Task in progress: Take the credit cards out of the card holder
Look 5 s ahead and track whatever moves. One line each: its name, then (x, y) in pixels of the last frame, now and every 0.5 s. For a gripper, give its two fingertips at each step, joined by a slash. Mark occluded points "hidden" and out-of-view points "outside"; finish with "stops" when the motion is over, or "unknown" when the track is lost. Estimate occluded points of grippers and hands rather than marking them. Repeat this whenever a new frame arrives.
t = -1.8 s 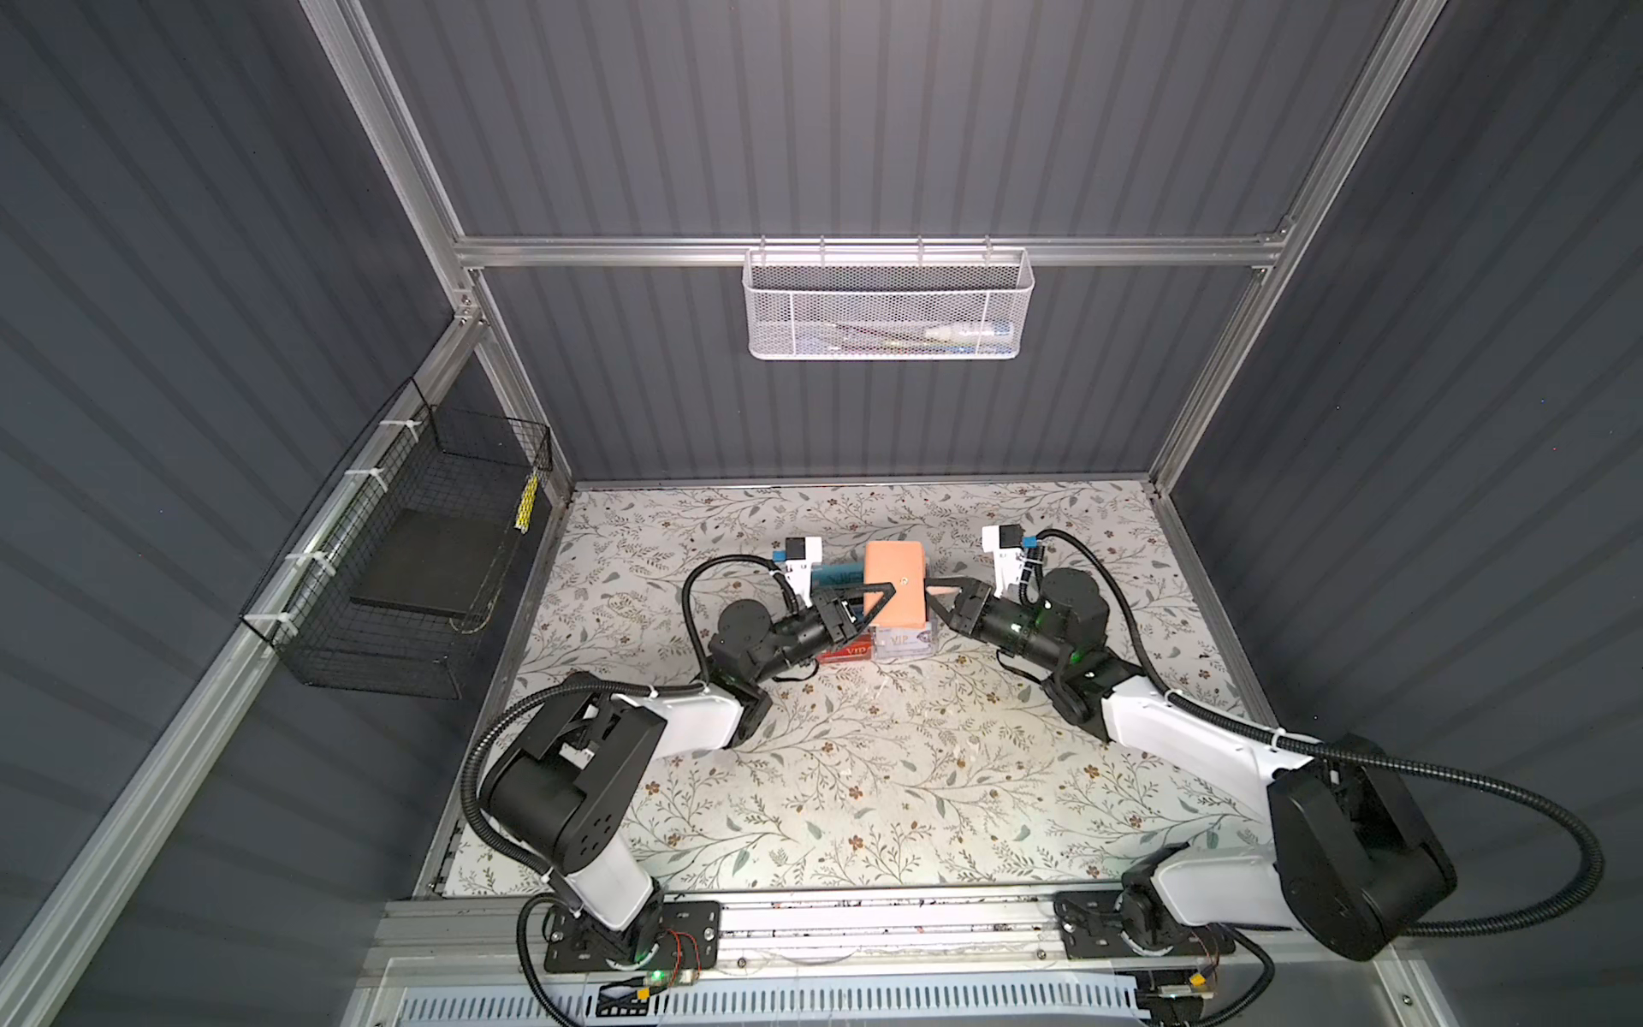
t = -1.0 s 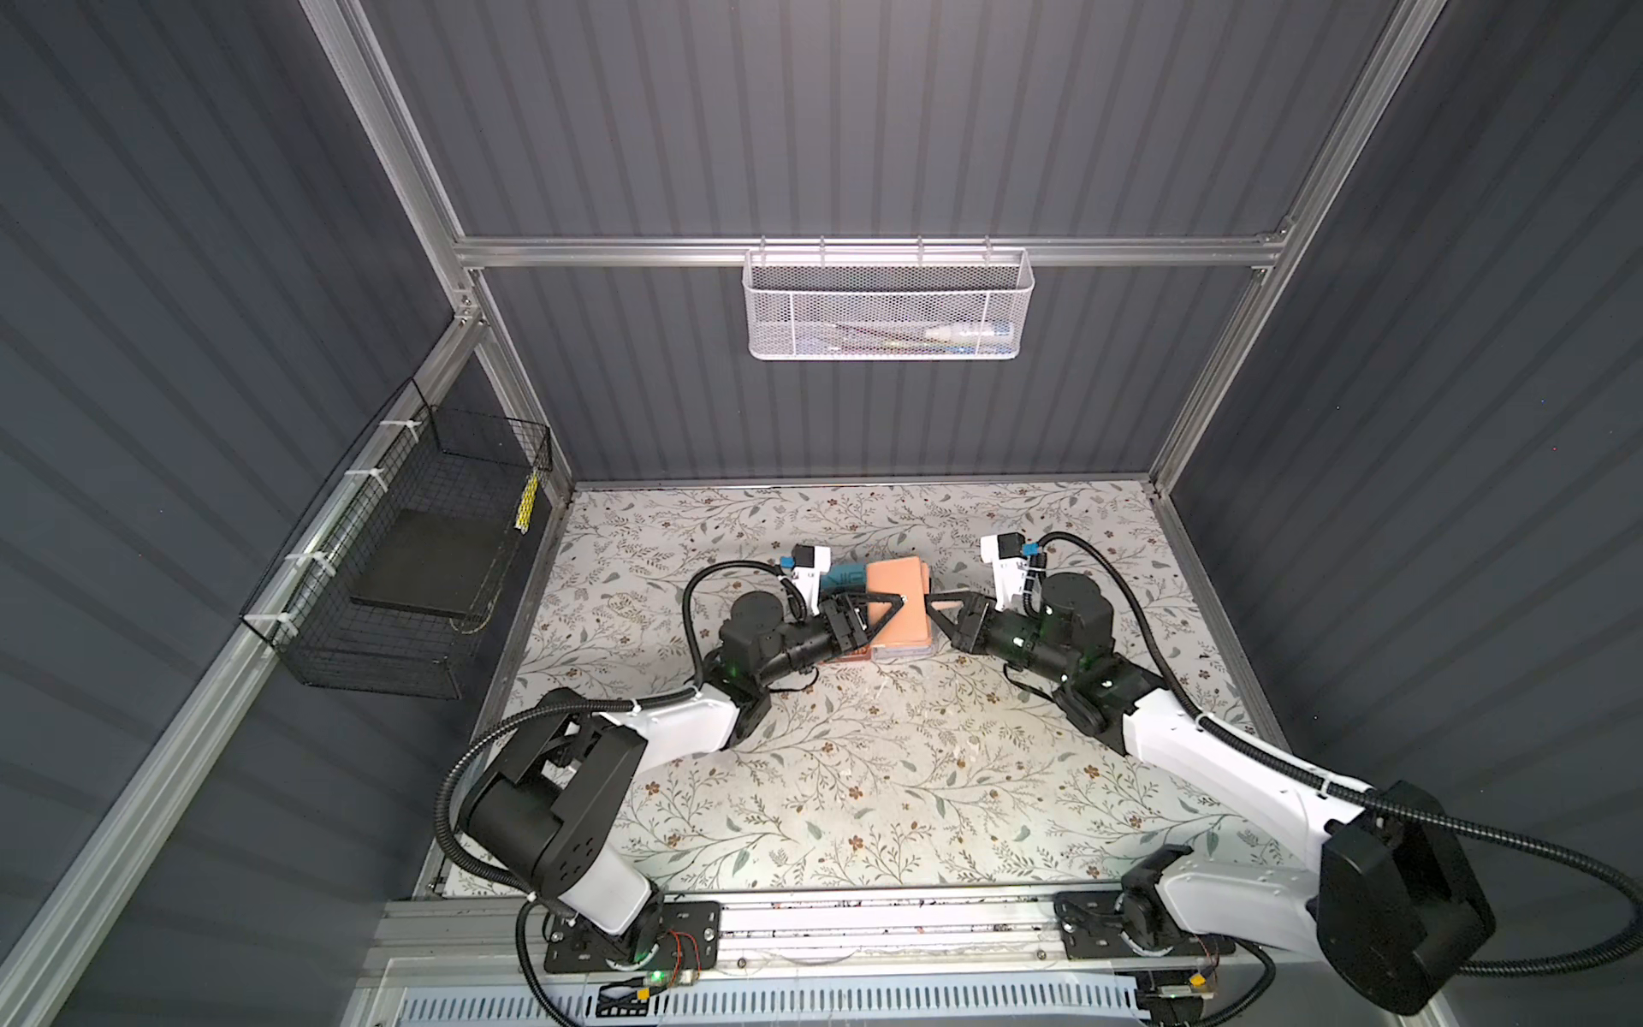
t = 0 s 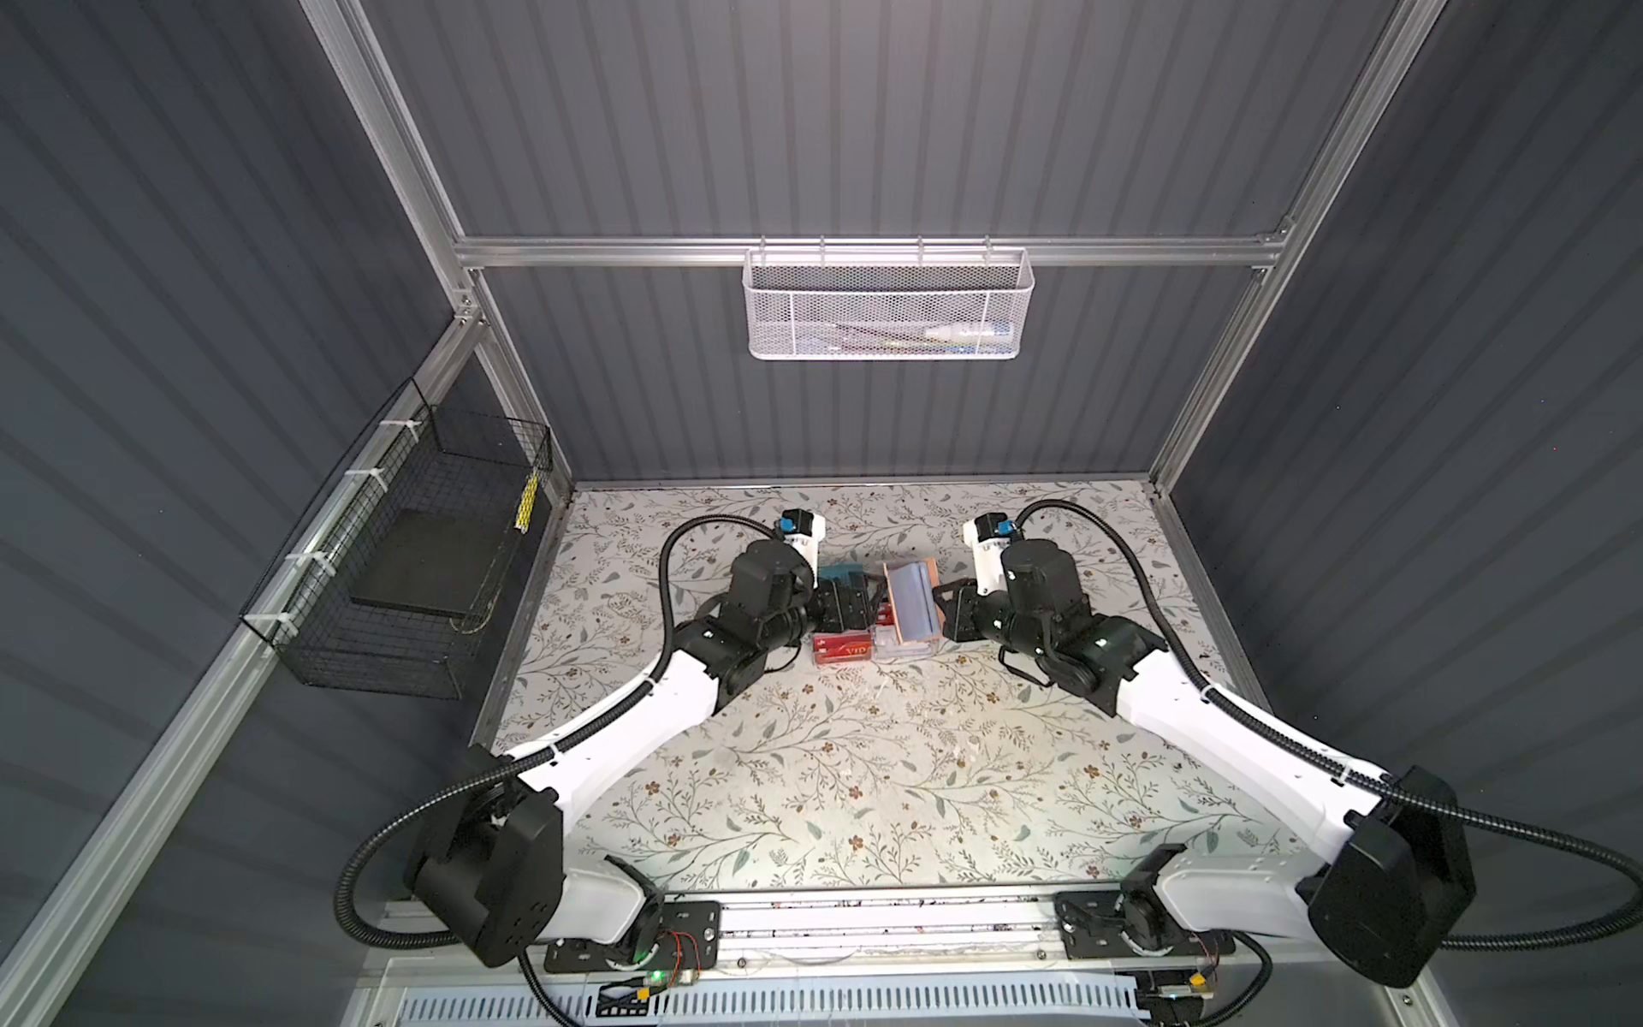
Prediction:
orange card holder wallet: (911, 603) (898, 618) (892, 622) (891, 621) (893, 621) (897, 621) (900, 621) (901, 621) (899, 622) (892, 624) (887, 626)
robot's left gripper: (831, 584)/(886, 584) (845, 614)/(898, 620) (856, 617)/(906, 625) (863, 621)/(902, 627) (863, 624)/(888, 627) (862, 622)/(885, 626) (870, 620)/(884, 622) (875, 621)/(881, 622) stops
robot's right gripper: (935, 591)/(939, 591) (928, 598)/(931, 597) (923, 607)/(927, 607) (920, 609)/(924, 608) (924, 609)/(927, 609) (933, 604)/(936, 604) (932, 606)/(935, 606) (931, 604)/(933, 605) (924, 608)/(927, 608) (914, 611)/(917, 612) (909, 616)/(912, 616)

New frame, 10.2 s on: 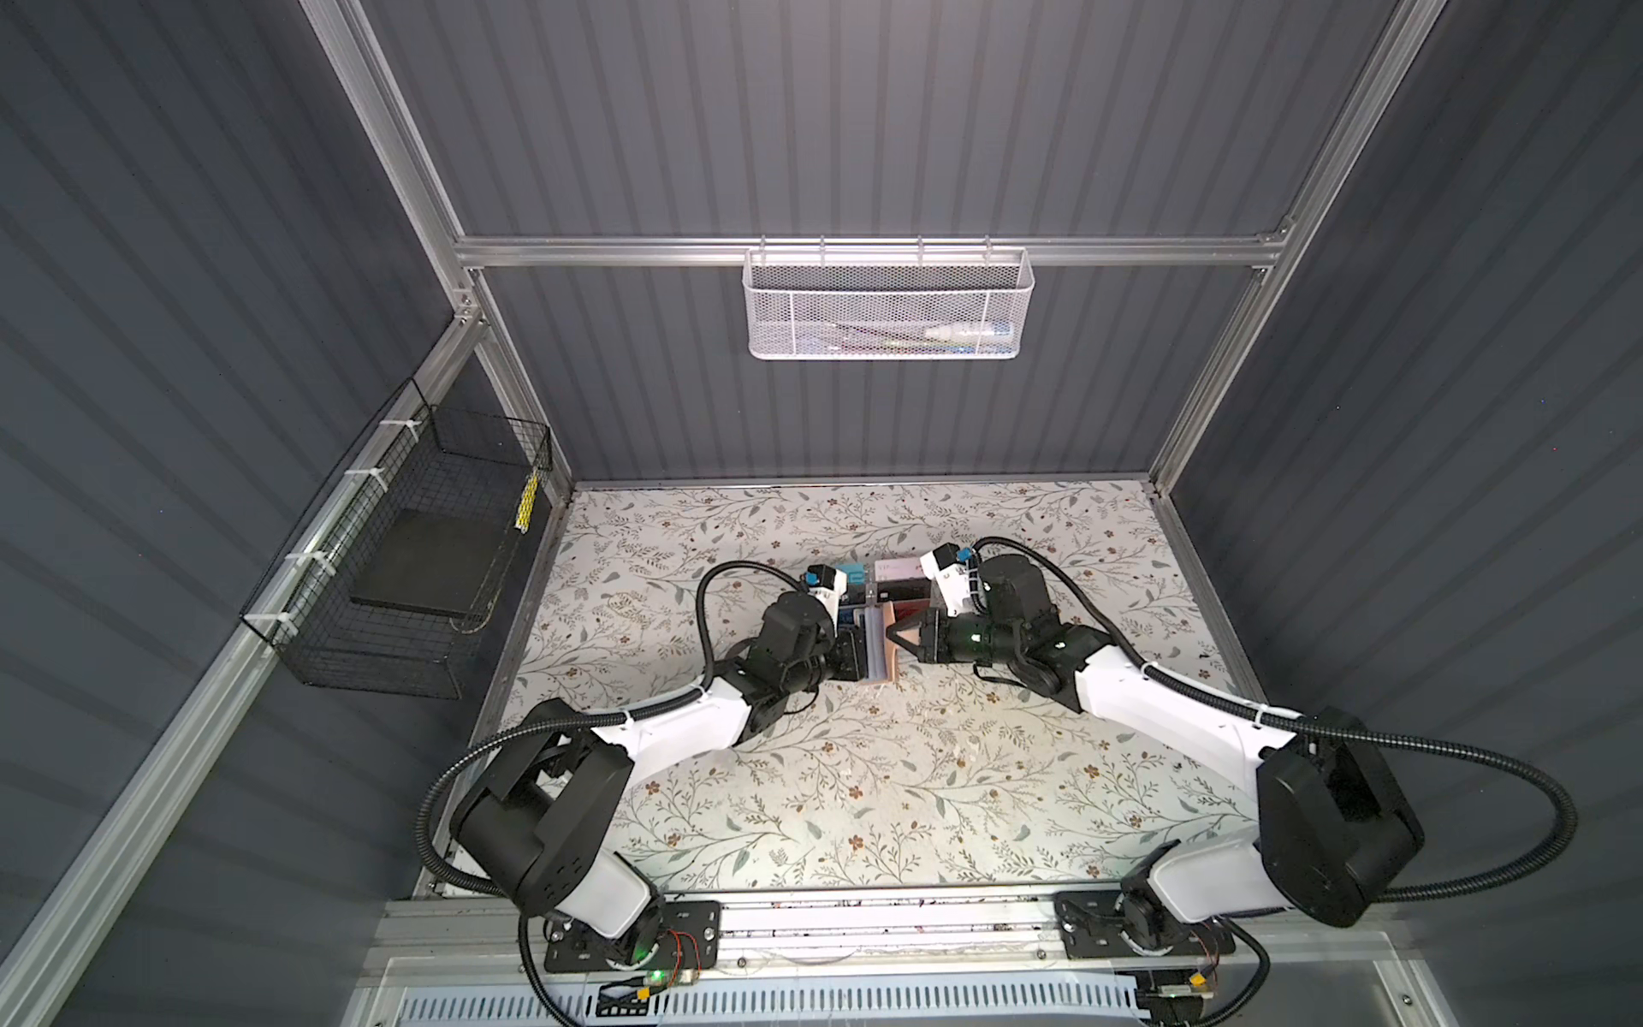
robot's left gripper: (870, 638)/(878, 638) (872, 635)/(876, 635) (853, 633)/(857, 633) (849, 634)/(854, 634) (849, 634)/(854, 634) (843, 635)/(847, 636) stops

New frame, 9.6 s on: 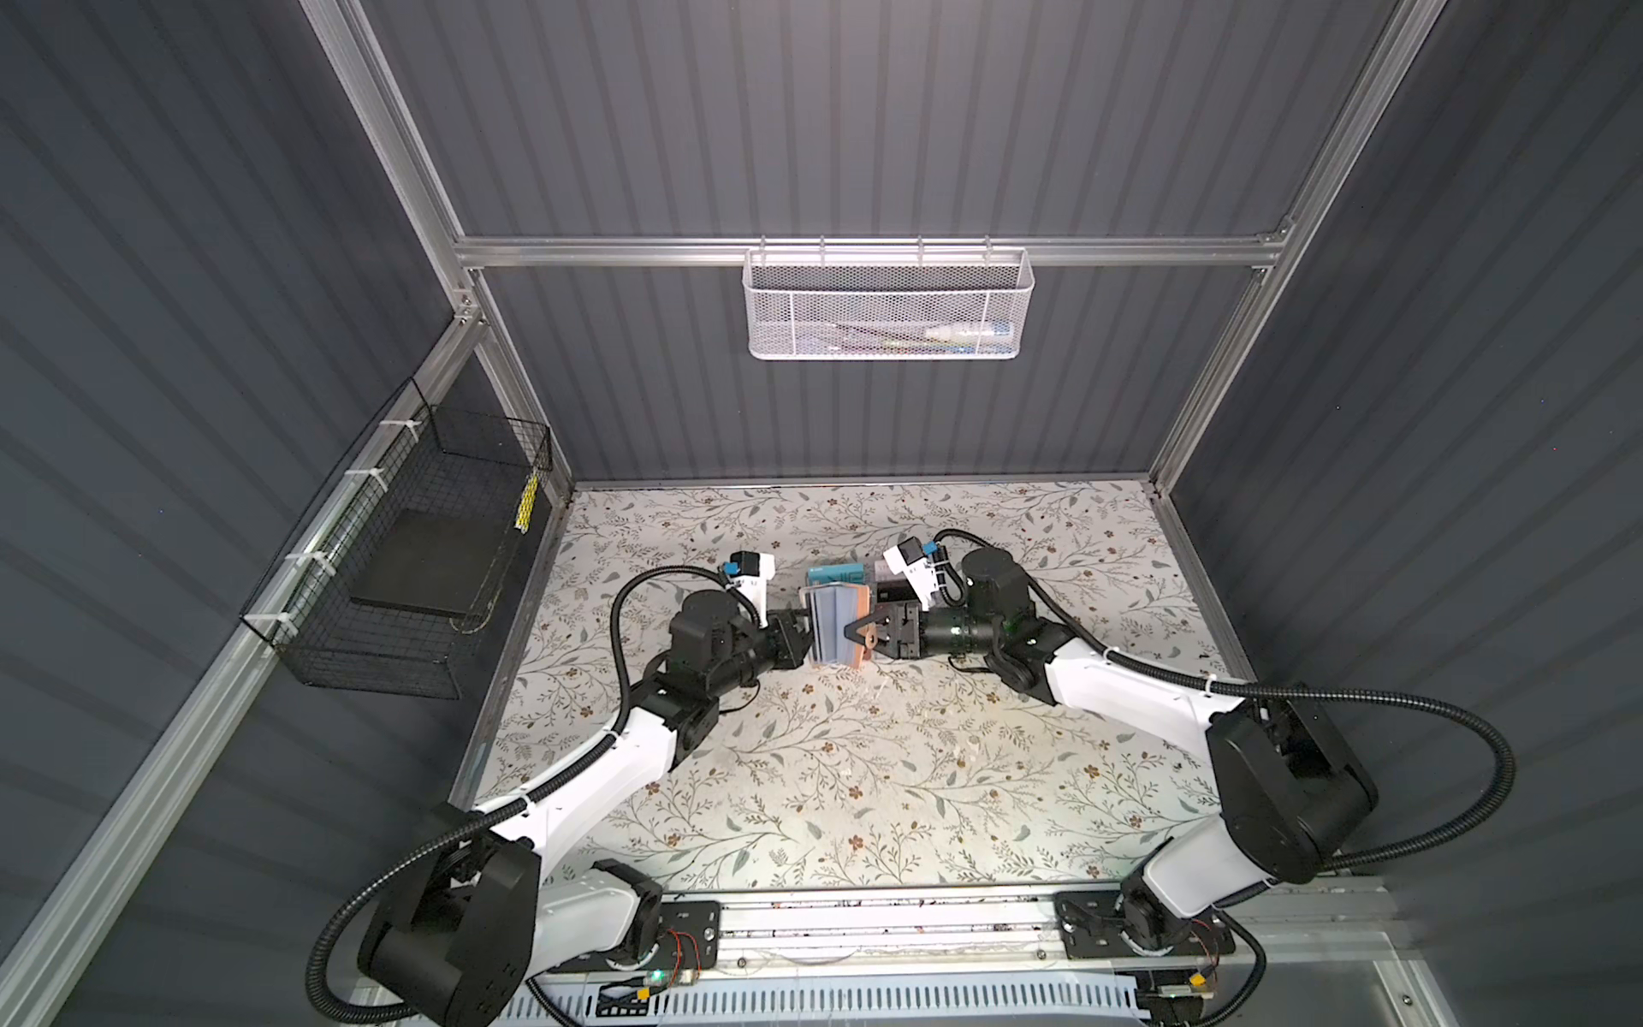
robot's right gripper: (846, 632)/(855, 631) (852, 636)/(865, 637) (853, 636)/(868, 636) (859, 638)/(866, 638) (865, 638)/(867, 638) (863, 640)/(865, 640) (872, 627)/(882, 632) (880, 611)/(886, 621) (881, 607)/(887, 618) (871, 621)/(879, 628) (858, 631)/(869, 634)

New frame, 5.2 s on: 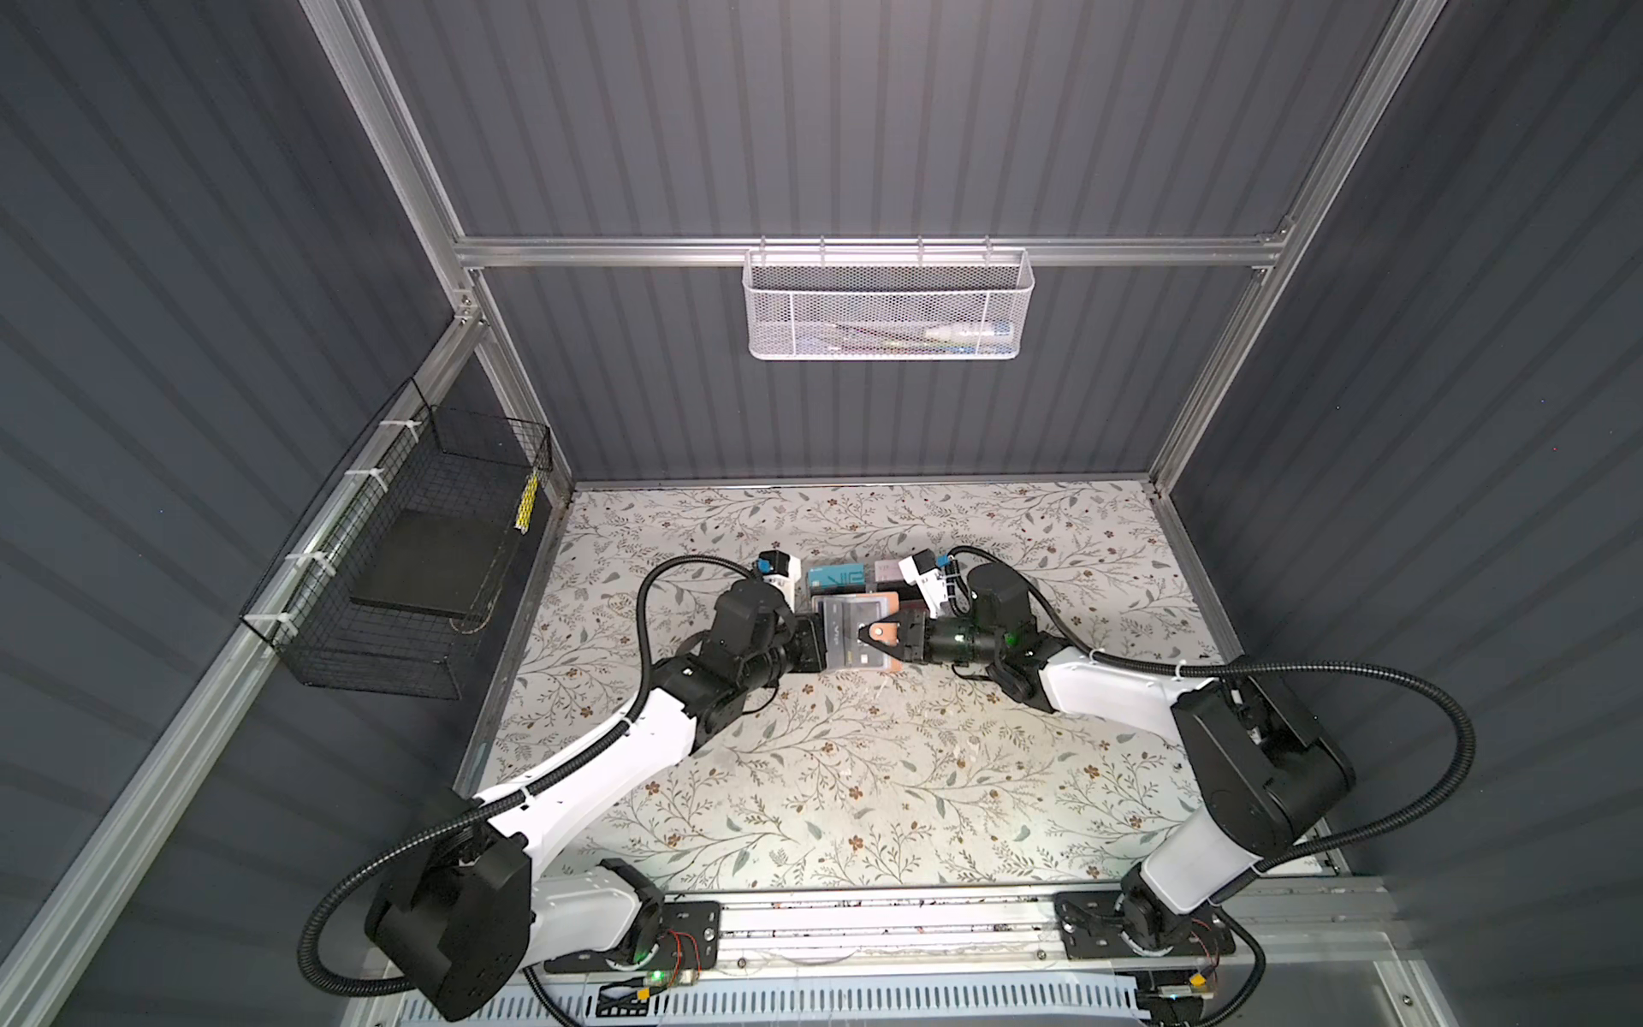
orange card holder wallet: (860, 632) (860, 634) (854, 647) (851, 686) (851, 707) stops
robot's left gripper: (828, 625)/(832, 625) (816, 623)/(827, 622) (793, 623)/(825, 617) (750, 658)/(801, 642) (777, 693)/(821, 672) (804, 687)/(842, 664) (819, 675)/(857, 651) (818, 675)/(856, 651) (802, 678)/(839, 652) (798, 681)/(836, 656) (792, 689)/(829, 663)
robot's right gripper: (859, 634)/(865, 635) (861, 637)/(863, 638) (862, 644)/(865, 645) (850, 677)/(853, 678) (865, 708)/(868, 709) (870, 699)/(886, 702) (878, 693)/(907, 696) (882, 679)/(934, 681) (858, 662)/(907, 666) (832, 630)/(879, 635) (839, 638)/(885, 643)

